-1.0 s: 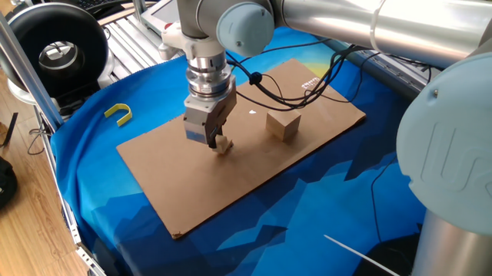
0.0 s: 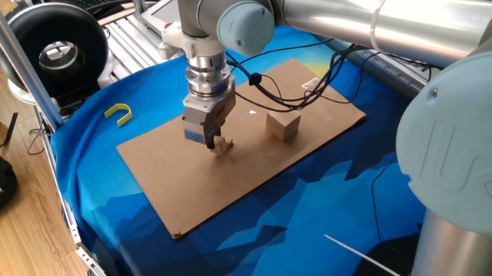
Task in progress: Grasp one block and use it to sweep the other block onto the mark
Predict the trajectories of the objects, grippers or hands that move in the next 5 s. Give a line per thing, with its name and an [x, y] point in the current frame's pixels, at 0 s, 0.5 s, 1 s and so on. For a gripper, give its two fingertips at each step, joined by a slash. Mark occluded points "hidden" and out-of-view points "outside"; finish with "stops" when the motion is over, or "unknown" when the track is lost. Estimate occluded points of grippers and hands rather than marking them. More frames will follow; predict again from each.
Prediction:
medium light wooden cube: [218, 145] [209, 139] [208, 133] [215, 134] [218, 134] [211, 133] [191, 133] [177, 129] [175, 122] [176, 117] [177, 115]
gripper: [211, 147]/[220, 135] [201, 142]/[210, 131] [200, 135]/[208, 123] [208, 136]/[216, 124] [211, 136]/[219, 124] [205, 136]/[213, 124] [182, 134]/[193, 124] [167, 129]/[182, 120] [164, 115]/[179, 107] [166, 112]/[181, 105] [169, 114]/[184, 107]

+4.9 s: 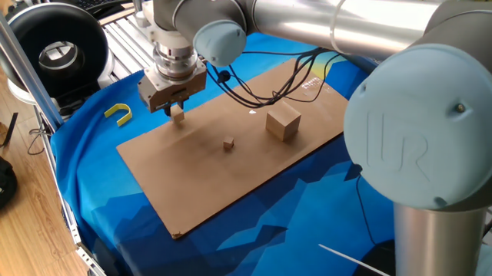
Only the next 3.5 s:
gripper: [168, 114]/[183, 107] [171, 115]/[186, 108] [175, 116]/[189, 109] [174, 116]/[189, 108] [172, 117]/[188, 108] [169, 117]/[191, 105] [181, 88]/[195, 79] [205, 59]/[219, 48]

